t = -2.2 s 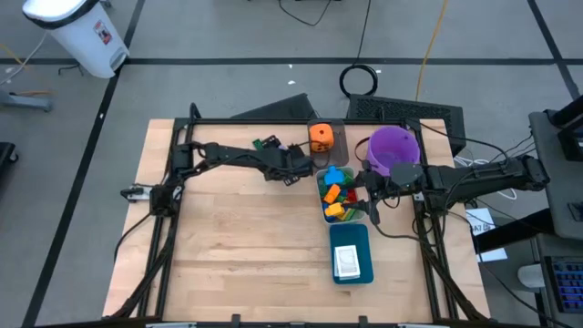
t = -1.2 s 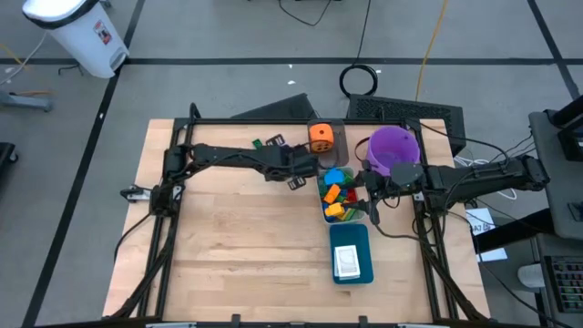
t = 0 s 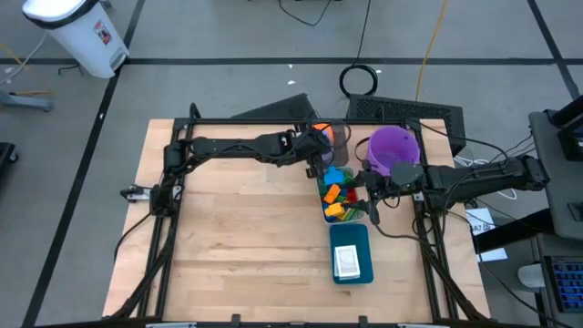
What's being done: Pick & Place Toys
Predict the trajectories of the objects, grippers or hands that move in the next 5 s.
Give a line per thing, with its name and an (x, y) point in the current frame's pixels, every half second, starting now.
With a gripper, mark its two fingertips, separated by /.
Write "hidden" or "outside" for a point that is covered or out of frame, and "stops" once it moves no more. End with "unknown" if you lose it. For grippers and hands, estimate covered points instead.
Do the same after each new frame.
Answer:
green toy brick: hidden hidden hidden hidden (260, 148) (260, 148) (260, 150) (266, 156) (278, 165) (289, 175) (300, 191)
robot's left gripper: (321, 142)/(323, 149) (322, 148)/(324, 155) (323, 144)/(325, 155) (309, 135)/(315, 156) (262, 129)/(274, 144) (253, 140)/(269, 145) (253, 146)/(269, 150) (256, 149)/(270, 154) (260, 149)/(266, 152) (276, 163)/(280, 167) (299, 201)/(301, 210)
robot's right gripper: (341, 203)/(340, 189) (341, 203)/(340, 189) (341, 203)/(340, 189) (342, 203)/(340, 189) (342, 203)/(340, 189) (341, 202)/(339, 187) (341, 202)/(339, 188) (341, 202)/(339, 187) (341, 202)/(339, 187) (338, 204)/(336, 190) (321, 208)/(320, 191)

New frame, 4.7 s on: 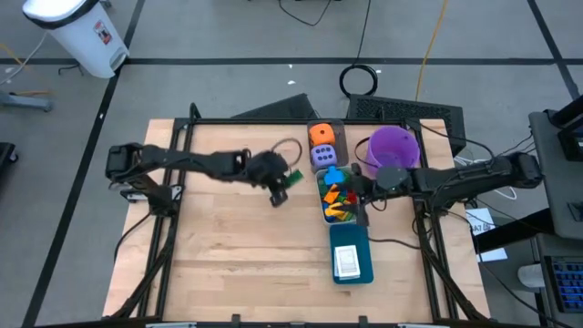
green toy brick: (293, 179) (304, 199) (308, 206) (310, 205) (328, 201) (353, 198) (355, 203) (355, 200) stops
robot's left gripper: (286, 176)/(289, 183) (303, 208)/(304, 217) (303, 205)/(304, 214) (304, 204)/(305, 215) (301, 195)/(303, 212) (293, 191)/(296, 210) (294, 191)/(297, 210) (294, 191)/(297, 210) (285, 193)/(282, 213) (235, 192)/(226, 216) (230, 172)/(231, 192)
robot's right gripper: (333, 206)/(332, 192) (315, 211)/(313, 191) (311, 214)/(307, 198) (310, 208)/(308, 202) (320, 206)/(318, 199) (354, 200)/(355, 194) (352, 204)/(353, 196) (342, 201)/(343, 186) (343, 199)/(344, 183) (374, 182)/(373, 166) (380, 184)/(379, 167)

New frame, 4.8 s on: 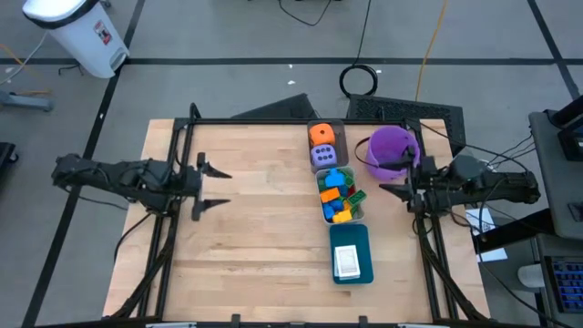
robot's left gripper: (233, 180)/(231, 202) (230, 171)/(232, 189) (234, 175)/(234, 193) stops
robot's right gripper: (380, 183)/(379, 166) (379, 183)/(378, 167) (371, 187)/(371, 170) (367, 187)/(368, 172) (369, 185)/(370, 170) (365, 192)/(366, 177) stops

